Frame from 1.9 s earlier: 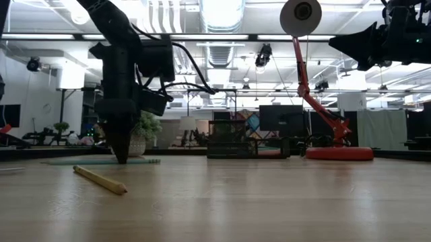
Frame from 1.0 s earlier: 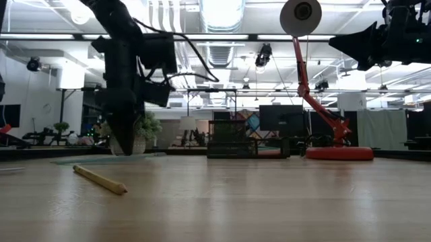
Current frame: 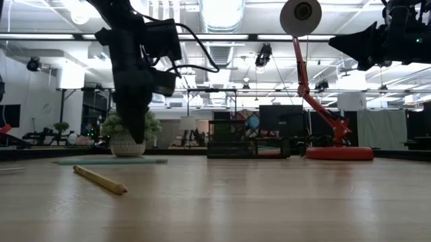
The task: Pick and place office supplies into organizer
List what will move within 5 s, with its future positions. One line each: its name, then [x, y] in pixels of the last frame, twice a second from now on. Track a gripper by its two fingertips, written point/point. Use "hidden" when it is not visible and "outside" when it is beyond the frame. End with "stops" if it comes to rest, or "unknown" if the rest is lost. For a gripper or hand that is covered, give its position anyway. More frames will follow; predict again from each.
teal pencil: [110, 161] [110, 161] [110, 161] [110, 161] [112, 161] [110, 160] [108, 156] [109, 152] [119, 145] [141, 134] [167, 117]
robot's left gripper: [144, 144]/[144, 143] [158, 159]/[159, 159] [159, 166]/[159, 168] [160, 167]/[161, 168] [160, 168]/[160, 168] [158, 164]/[158, 165] [156, 161]/[156, 161] [158, 156]/[158, 156] [165, 149]/[165, 149] [185, 133]/[185, 133] [211, 108]/[211, 107]

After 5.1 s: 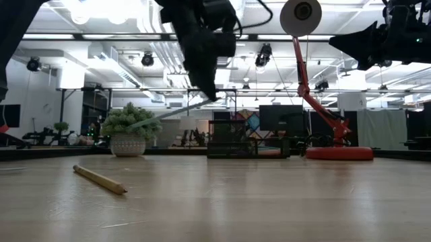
teal pencil: [172, 113] [205, 102] [229, 95] [244, 88] [251, 80] [251, 80] [248, 86] [245, 91] [242, 98] [240, 102] [239, 105]
robot's left gripper: [216, 101]/[216, 101] [242, 80]/[242, 80] [261, 65]/[261, 65] [269, 53]/[269, 53] [267, 45]/[267, 45] [261, 46]/[261, 46] [256, 53]/[256, 53] [252, 63]/[253, 63] [247, 68]/[248, 68] [243, 73]/[243, 73] [242, 74]/[242, 74]

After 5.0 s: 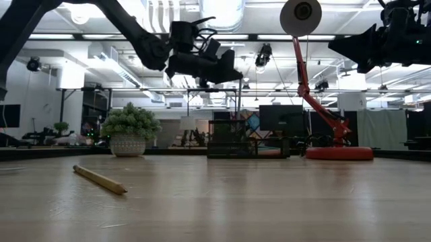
teal pencil: [239, 104] [236, 109] [235, 111] [235, 113] [235, 119] [235, 127] stops
robot's left gripper: [242, 74]/[242, 73] [239, 79]/[239, 79] [239, 81]/[240, 81] [239, 86]/[239, 86] [238, 87]/[240, 86] [238, 87]/[240, 86] [246, 82]/[248, 80] [256, 59]/[257, 57] [249, 31]/[249, 28] [226, 14]/[223, 10] [209, 27]/[206, 23]

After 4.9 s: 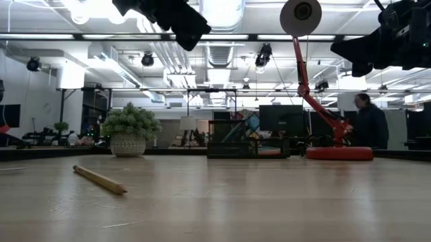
yellow pencil: [100, 180] [100, 180] [100, 180] [100, 180] [100, 180] [100, 180] [100, 180] [100, 180] [106, 179] [108, 179] [111, 176]
robot's left gripper: [210, 28]/[206, 23] [195, 42]/[178, 32] [163, 51]/[139, 42] [109, 71]/[83, 57] [103, 109]/[75, 106] [107, 155]/[72, 157] [102, 177]/[66, 181] [104, 178]/[68, 182] [95, 182]/[86, 183] [91, 187]/[90, 187] [93, 178]/[93, 178]

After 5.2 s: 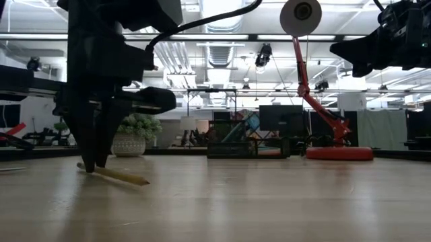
yellow pencil: [113, 174] [121, 161] [153, 134] [181, 112] hidden [307, 160] [315, 159] stops
robot's left gripper: [93, 174]/[93, 174] [96, 163]/[96, 163] [128, 144]/[128, 144] [178, 96]/[178, 96] [223, 60]/[223, 60] [223, 73]/[223, 73] [234, 74]/[234, 74] [238, 69]/[238, 69] [257, 77]/[257, 78] [273, 88]/[272, 92] [233, 89]/[232, 89]
robot's right gripper: [330, 50]/[330, 50] [330, 50]/[330, 50] [330, 50]/[330, 50] [330, 49]/[330, 49] [330, 47]/[330, 47] [330, 47]/[330, 47] [330, 47]/[330, 47] [330, 47]/[330, 47] [330, 47]/[330, 47] [329, 49]/[329, 49] [325, 58]/[325, 58]

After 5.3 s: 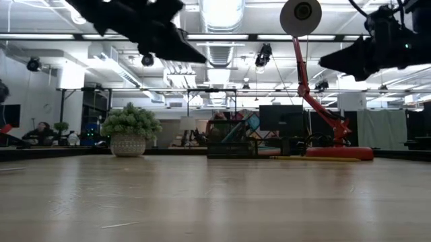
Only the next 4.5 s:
robot's left gripper: [207, 58]/[207, 58] [182, 32]/[182, 32] [180, 35]/[180, 35] [178, 41]/[178, 41] [178, 43]/[178, 43] stops
robot's right gripper: [321, 64]/[320, 66] [307, 70]/[308, 74] [308, 100]/[311, 101] [301, 133]/[306, 132] [295, 143]/[297, 142] [312, 153]/[313, 152] [308, 160]/[309, 159] [308, 163]/[309, 162] stops

